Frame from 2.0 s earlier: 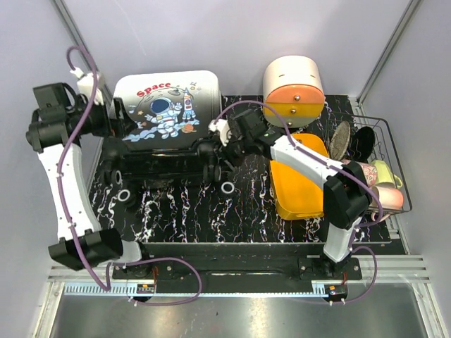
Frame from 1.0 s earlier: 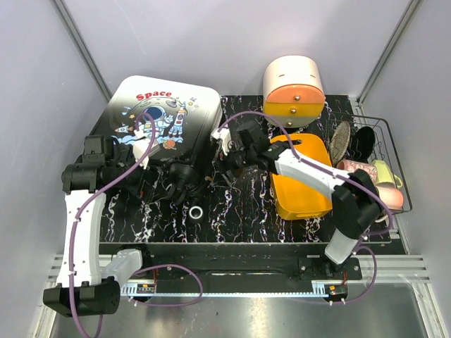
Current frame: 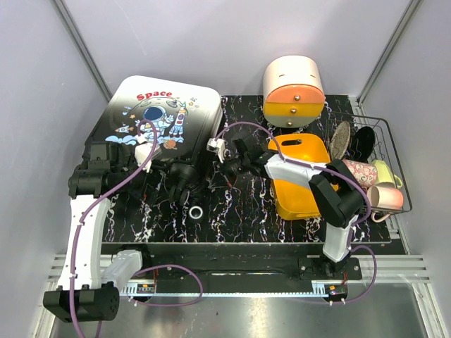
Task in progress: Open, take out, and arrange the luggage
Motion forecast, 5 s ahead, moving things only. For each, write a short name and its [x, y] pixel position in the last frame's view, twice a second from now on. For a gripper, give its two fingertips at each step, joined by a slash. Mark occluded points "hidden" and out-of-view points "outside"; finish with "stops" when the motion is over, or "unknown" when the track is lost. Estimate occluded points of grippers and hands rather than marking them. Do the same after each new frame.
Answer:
space-print suitcase: [157, 137] [157, 137] [157, 137] [157, 137] [164, 136] [172, 137] [172, 137] [172, 137] [172, 137] [172, 137] [165, 139]
robot's left gripper: [152, 183]/[169, 196] [145, 174]/[164, 184] [99, 115]/[121, 115] [101, 111]/[120, 106] [123, 103]/[136, 102] [127, 95]/[147, 99] [151, 169]/[168, 182] [158, 178]/[174, 191] [168, 185]/[184, 202] [171, 189]/[183, 200] [140, 194]/[154, 205]
robot's right gripper: [210, 186]/[210, 186] [219, 163]/[219, 163] [223, 150]/[223, 150] [223, 150]/[223, 150] [225, 153]/[225, 153] [228, 156]/[228, 156] [230, 167]/[232, 164] [224, 170]/[231, 161] [229, 168]/[229, 168] [229, 169]/[229, 169] [219, 178]/[219, 178]

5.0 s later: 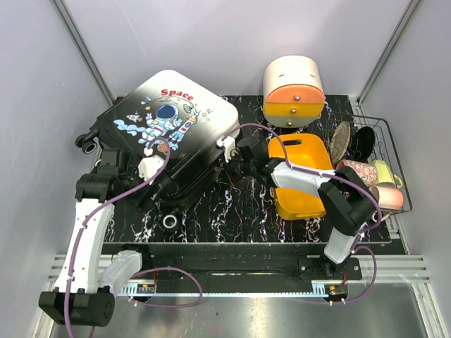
robot's left gripper: [139, 195]/[153, 206] [133, 202]/[133, 202] [136, 200]/[136, 200] [142, 194]/[144, 196] [137, 173]/[155, 190] [151, 191]/[166, 208] [156, 194]/[165, 201] [137, 196]/[146, 205] [125, 196]/[134, 206] [120, 194]/[128, 204] [104, 155]/[130, 163]
robot's right gripper: [219, 178]/[219, 178] [233, 169]/[233, 169] [233, 164]/[244, 157] [226, 169]/[231, 163] [227, 166]/[227, 166] [229, 165]/[229, 165] [230, 165]/[230, 165] [236, 164]/[236, 164] [247, 154]/[247, 154] [239, 139]/[239, 139] [238, 142]/[238, 142]

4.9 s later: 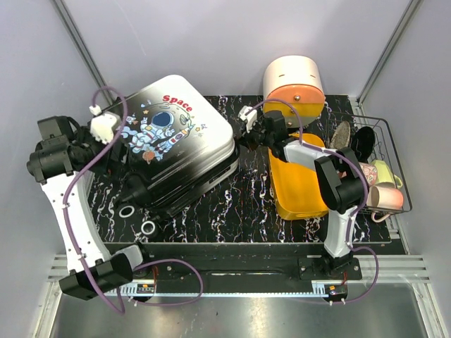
space-print suitcase: [163, 146] [161, 150] [162, 152] [168, 147] [173, 145] [175, 146] [172, 147] [171, 148] stops
robot's left gripper: [105, 157]/[130, 168] [102, 159]/[123, 152] [106, 142]/[122, 139] [113, 136]/[127, 134] [119, 129]/[132, 128] [132, 104]/[151, 107] [88, 137]/[111, 123] [100, 153]/[119, 139] [94, 142]/[114, 130] [99, 154]/[117, 139] [107, 186]/[116, 167]
robot's right gripper: [237, 140]/[237, 140] [236, 157]/[236, 157] [232, 179]/[232, 179] [236, 148]/[236, 148] [235, 146]/[235, 146] [231, 171]/[231, 171] [221, 180]/[221, 180] [237, 159]/[237, 159] [248, 137]/[248, 137] [244, 141]/[244, 141] [240, 150]/[240, 150]

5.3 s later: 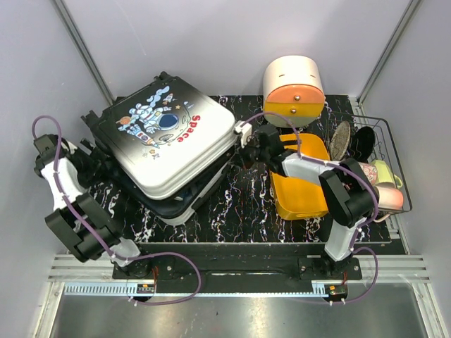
robot's left gripper: [102, 177]/[114, 159] [93, 169]/[106, 152] [91, 164]/[104, 149] [91, 160]/[105, 147] [93, 161]/[107, 148] [98, 165]/[111, 152] [105, 183]/[116, 166] [93, 178]/[110, 162] [95, 160]/[114, 151] [96, 159]/[115, 149] [99, 160]/[115, 149]
robot's right gripper: [229, 162]/[229, 162] [242, 156]/[242, 156] [241, 138]/[241, 138] [228, 133]/[228, 133] [224, 130]/[224, 130] [221, 129]/[223, 127] [225, 111]/[237, 104] [239, 109]/[252, 107] [215, 176]/[230, 176] [217, 181]/[223, 182] [238, 154]/[238, 154]

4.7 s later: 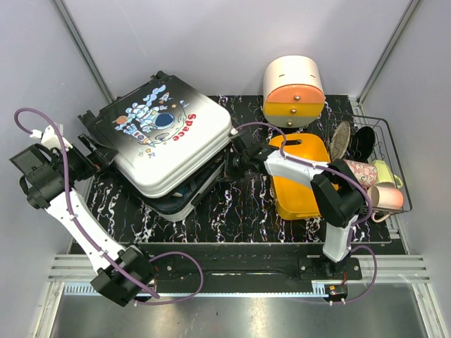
space-print suitcase: [163, 145] [164, 145] [164, 145] [164, 145] [172, 138] [181, 131] stops
robot's left gripper: [98, 161]/[116, 150] [102, 159]/[118, 148] [107, 160]/[122, 149] [108, 160]/[123, 149] [113, 165]/[127, 154] [112, 158]/[126, 147] [107, 141]/[117, 132] [117, 153]/[120, 142] [115, 155]/[110, 143] [105, 176]/[107, 164] [114, 181]/[120, 170]
robot's right gripper: [220, 179]/[220, 179] [251, 132]/[251, 132] [220, 170]/[235, 171] [214, 178]/[228, 180] [228, 167]/[228, 167] [249, 136]/[253, 137] [238, 118]/[253, 119] [235, 138]/[248, 136] [236, 145]/[249, 142] [237, 148]/[250, 145] [236, 150]/[249, 147]

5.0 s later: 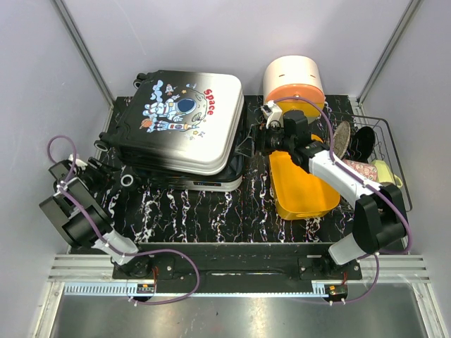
space-print suitcase: [182, 131] [183, 131] [189, 128] [190, 127] [190, 124] [187, 108] [186, 99] [186, 95] stops
robot's left gripper: [115, 180]/[120, 170] [117, 162]/[122, 152] [123, 135]/[127, 127] [125, 118]/[129, 109] [124, 107]/[128, 98] [115, 127]/[129, 121] [129, 149]/[145, 152] [152, 176]/[161, 188] [149, 176]/[158, 193] [162, 173]/[165, 195] [169, 185]/[169, 196]
robot's right gripper: [236, 150]/[249, 147] [237, 153]/[250, 149] [238, 149]/[249, 140] [212, 176]/[214, 167] [199, 143]/[199, 142] [210, 61]/[213, 59] [221, 37]/[229, 31] [226, 39]/[238, 31] [231, 39]/[245, 29] stops

